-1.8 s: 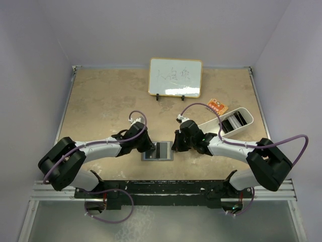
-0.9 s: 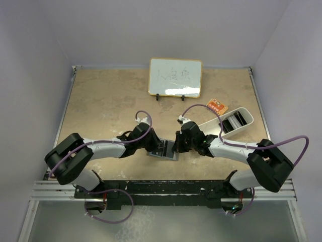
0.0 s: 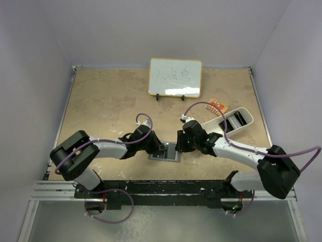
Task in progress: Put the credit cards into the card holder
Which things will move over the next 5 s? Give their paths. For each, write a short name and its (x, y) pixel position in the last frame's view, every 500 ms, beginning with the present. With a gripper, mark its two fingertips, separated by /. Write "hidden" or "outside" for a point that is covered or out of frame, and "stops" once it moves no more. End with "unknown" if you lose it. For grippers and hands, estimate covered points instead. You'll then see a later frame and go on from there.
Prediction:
robot's left gripper: (165, 148)/(166, 148) (166, 148)/(167, 148) (169, 149)/(169, 149) (160, 147)/(165, 145) (143, 149)/(153, 145) (145, 151)/(154, 146) (147, 151)/(156, 146) (148, 152)/(157, 146) (150, 149)/(158, 144) (157, 147)/(160, 145) (156, 148)/(158, 146)
robot's right gripper: (175, 149)/(180, 148) (177, 150)/(179, 150) (174, 150)/(174, 150) (175, 150)/(175, 150) (177, 152)/(177, 152) (178, 152)/(183, 151) (182, 152)/(186, 150) (182, 154)/(184, 154) (177, 151)/(177, 151) (170, 150)/(170, 150) (171, 151)/(173, 150)

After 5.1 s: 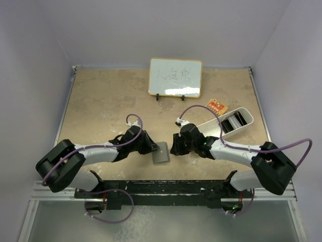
robot's right gripper: (170, 152)/(174, 151) (170, 150)/(170, 150) (167, 153)/(167, 153) (167, 152)/(167, 152) (166, 152)/(167, 152) (165, 150)/(166, 149) (166, 148)/(167, 148) (163, 147)/(164, 147) (161, 150)/(164, 149) (163, 146)/(165, 145) (164, 148)/(166, 147)

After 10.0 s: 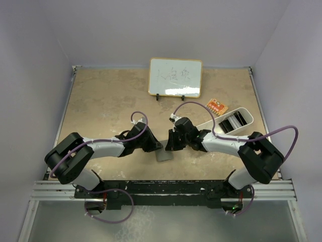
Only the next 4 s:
grey card holder: (164, 151) (164, 151) (164, 151) (163, 151) (162, 151) (159, 151) (156, 150) stops
robot's left gripper: (160, 147)/(162, 146) (160, 147)/(162, 146) (160, 147)/(162, 146) (160, 147)/(162, 146) (157, 146)/(160, 144) (140, 122)/(150, 117) (117, 121)/(129, 118) (122, 130)/(135, 127) (123, 129)/(136, 127)
robot's right gripper: (166, 149)/(166, 149) (165, 149)/(166, 149) (165, 149)/(166, 149) (166, 149)/(166, 149) (165, 149)/(166, 149) (164, 134)/(180, 128) (170, 130)/(186, 126) (169, 136)/(184, 133) (170, 133)/(185, 130)

